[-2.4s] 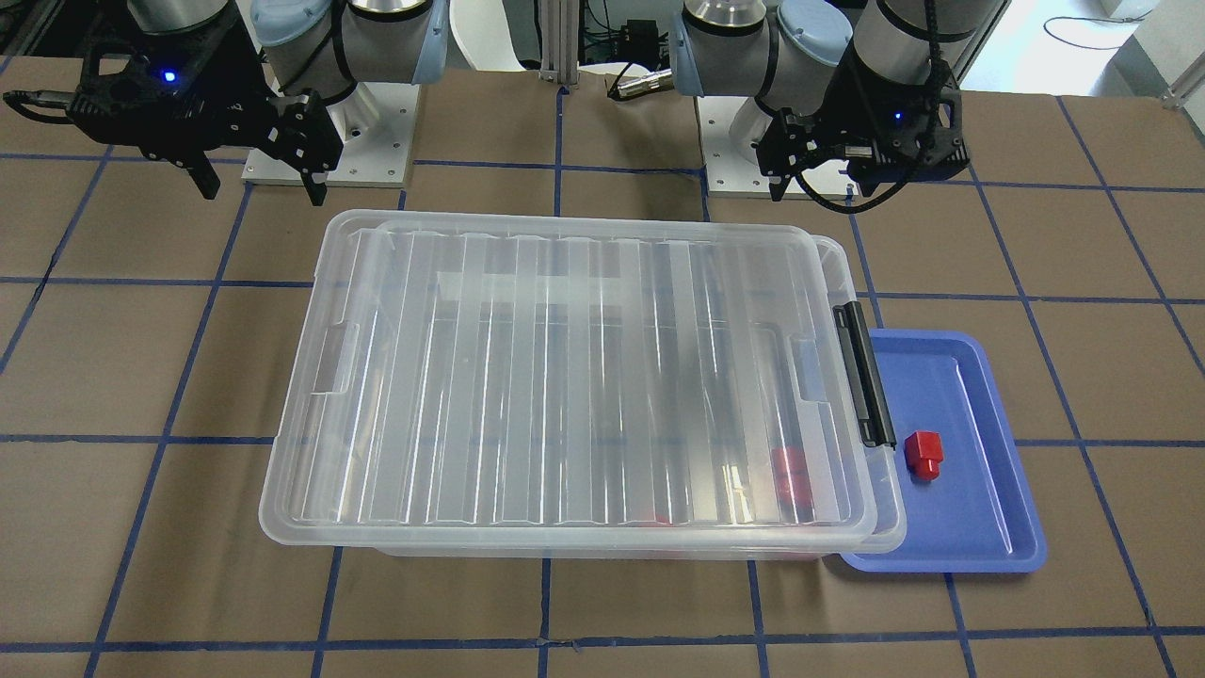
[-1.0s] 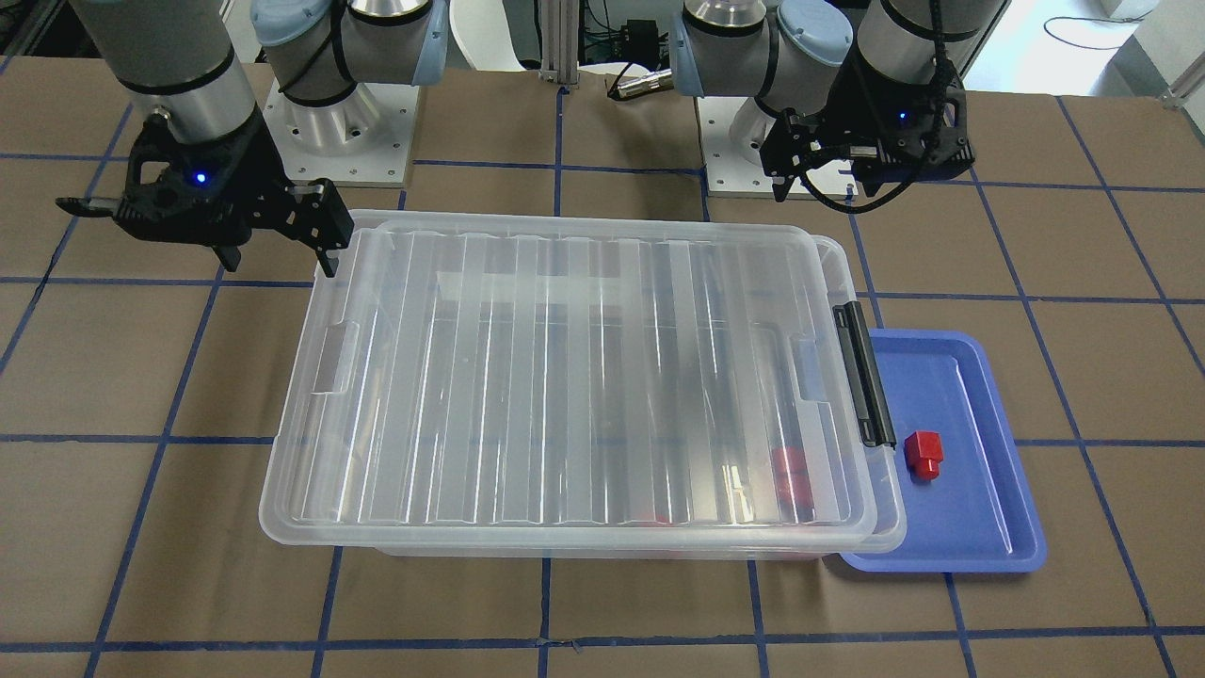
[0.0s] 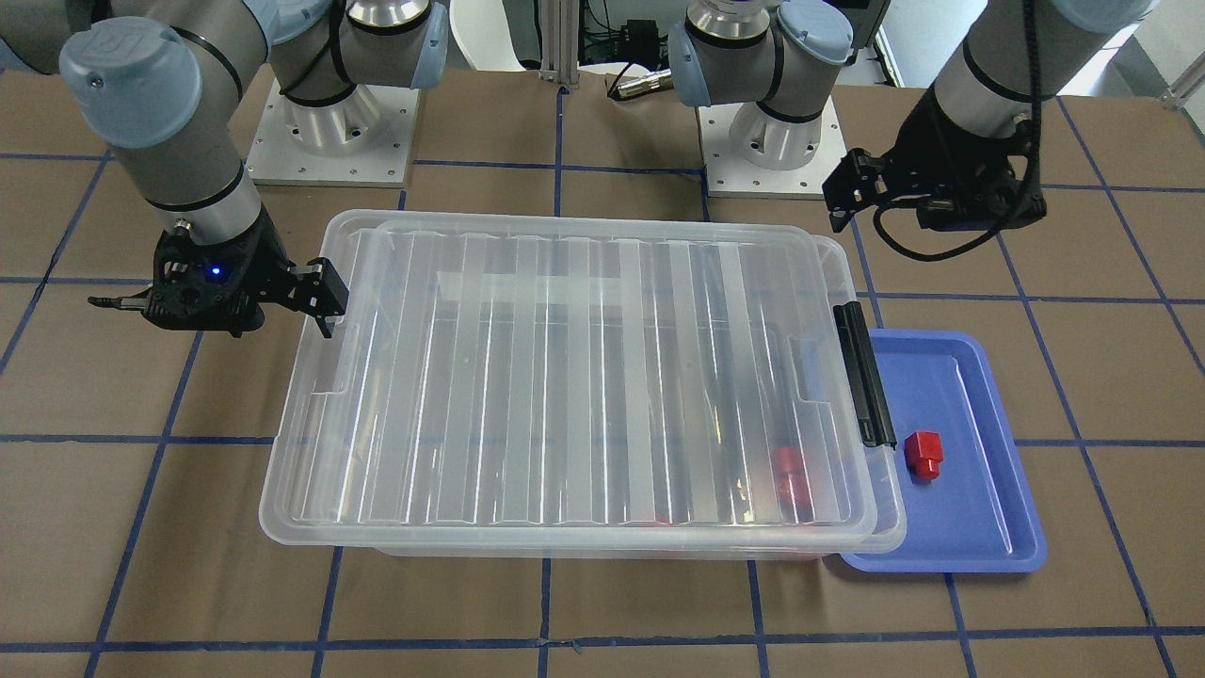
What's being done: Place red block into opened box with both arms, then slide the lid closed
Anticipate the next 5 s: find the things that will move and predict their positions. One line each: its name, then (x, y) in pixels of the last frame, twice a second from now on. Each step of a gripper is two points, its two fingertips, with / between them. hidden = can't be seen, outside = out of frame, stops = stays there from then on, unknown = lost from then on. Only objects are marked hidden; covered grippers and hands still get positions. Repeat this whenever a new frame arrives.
clear plastic lid: (570, 380) (565, 380) (537, 379) (496, 377) (441, 373) (386, 370) (360, 368) stops
red block: (923, 454) (923, 454) (923, 454) (923, 454) (923, 454) (923, 454) (930, 455) (952, 452) (982, 446) (966, 429) (877, 394)
robot's left gripper: (912, 222)/(834, 225) (1002, 274)/(926, 271) (1022, 338)/(950, 337) (1005, 386)/(939, 385) (983, 423)/(920, 423) (966, 443)/(907, 443) (948, 448)/(904, 448) (938, 453)/(916, 453) (974, 457)/(949, 456) (997, 412)/(968, 410) (896, 378)/(865, 377)
robot's right gripper: (328, 330)/(246, 329) (318, 332)/(236, 332) (306, 336)/(224, 338) (252, 337)/(168, 341) (198, 333)/(111, 341) (144, 324)/(54, 334) (114, 315)/(25, 324) (104, 306)/(12, 314) (55, 214)/outside (59, 168)/outside (208, 211)/(107, 201)

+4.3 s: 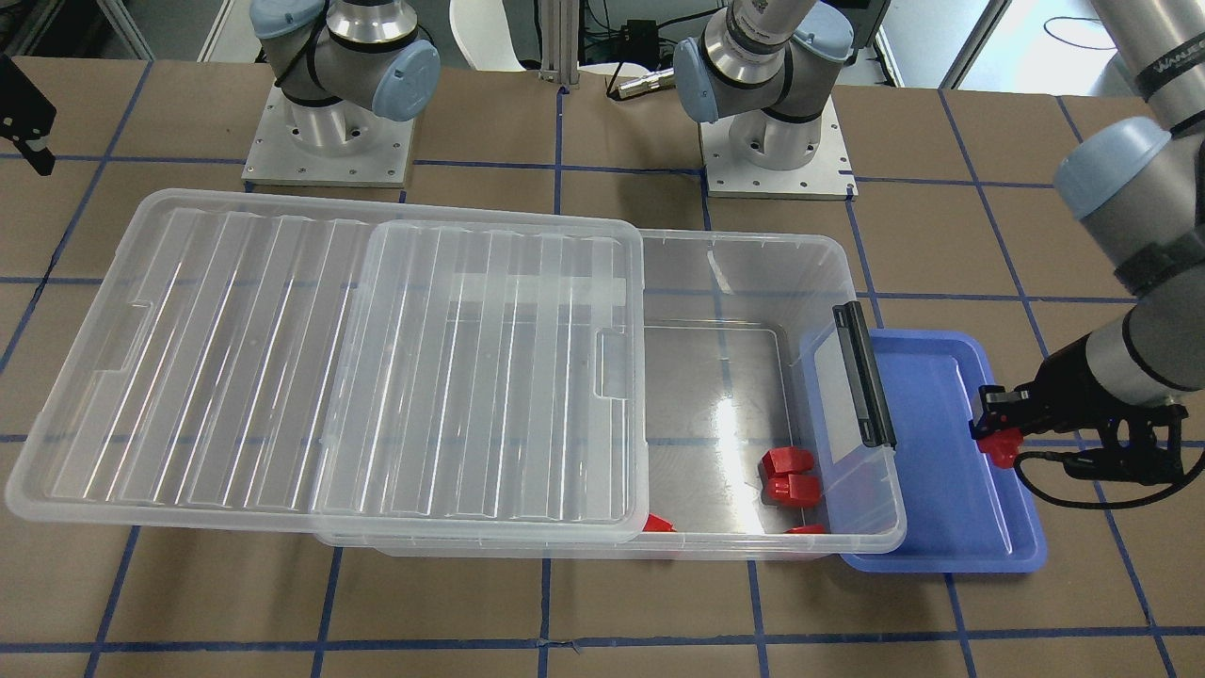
red block: (1000, 443) (912, 408) (833, 386) (771, 393) (748, 404) (742, 417) (737, 430) stops
robot's left gripper: (997, 432)/(969, 430) (951, 388)/(920, 386) (813, 370)/(783, 370) (760, 381)/(733, 380) (748, 398)/(722, 397) (748, 411)/(723, 410) (743, 420)/(718, 419) (746, 422)/(712, 421) (779, 420)/(711, 417) (824, 358)/(743, 354) (851, 242)/(763, 237)
robot's right gripper: (46, 170)/outside (141, 190)/(37, 183) (271, 234)/(172, 223) (283, 238)/(184, 228) stops

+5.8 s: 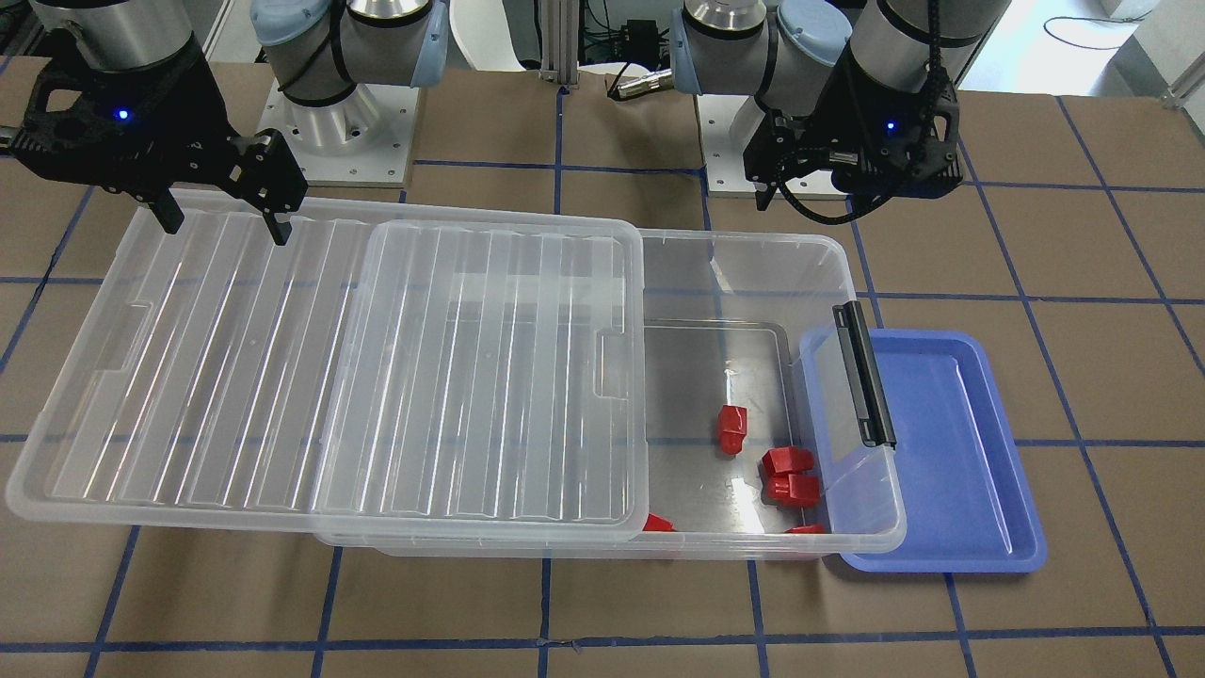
clear plastic lid: (354, 367) (354, 367) (354, 367) (354, 367) (354, 367) (357, 367) (367, 368) (400, 371) (434, 374) (468, 377) (507, 379)
robot's right gripper: (280, 238)/(182, 227) (280, 238)/(181, 227) (176, 236)/(67, 231) outside (22, 283)/outside (65, 310)/outside (103, 322)/(21, 317) (120, 328)/(39, 324) (154, 336)/(72, 332) (191, 341)/(109, 336) (229, 344)/(147, 338)

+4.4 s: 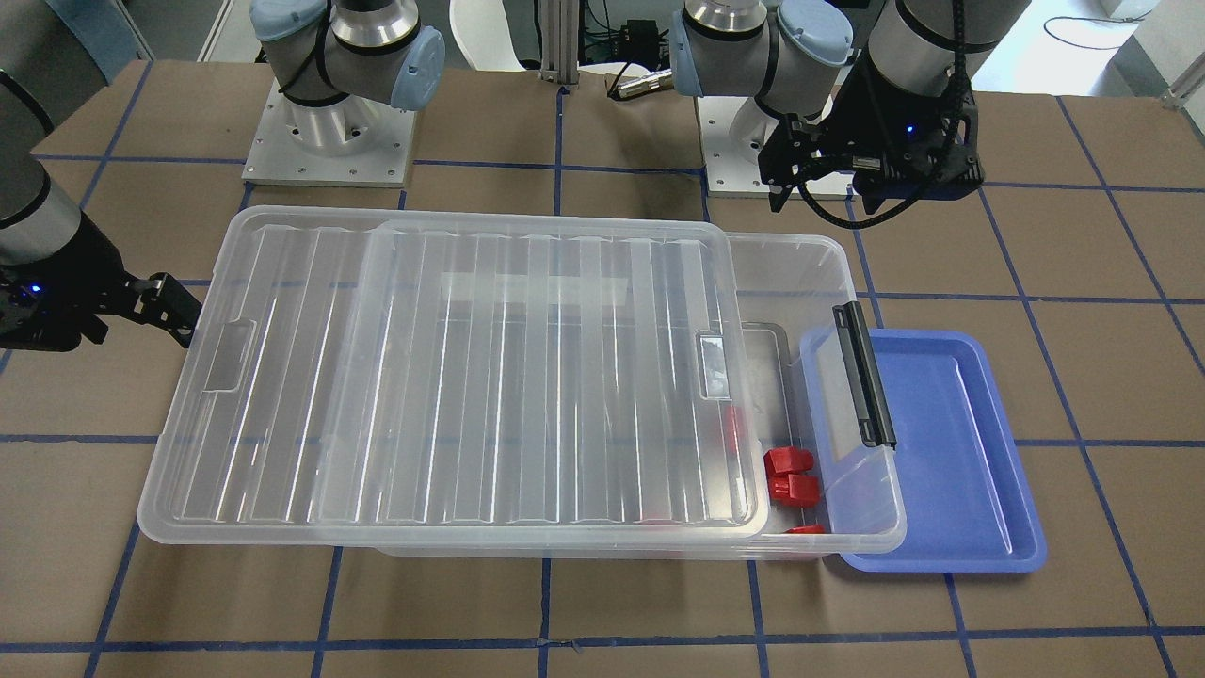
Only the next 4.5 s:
clear plastic lid: (463, 377) (503, 379) (541, 380) (561, 381) (581, 382) stops
robot's right gripper: (187, 340)/(105, 336) (225, 343)/(143, 337) (265, 348)/(184, 341) (290, 349)/(209, 341) (303, 350)/(221, 343) (285, 354)/(199, 348) (248, 288)/(150, 280) (241, 219)/(138, 209) (291, 217)/(192, 207) (338, 224)/(240, 215)

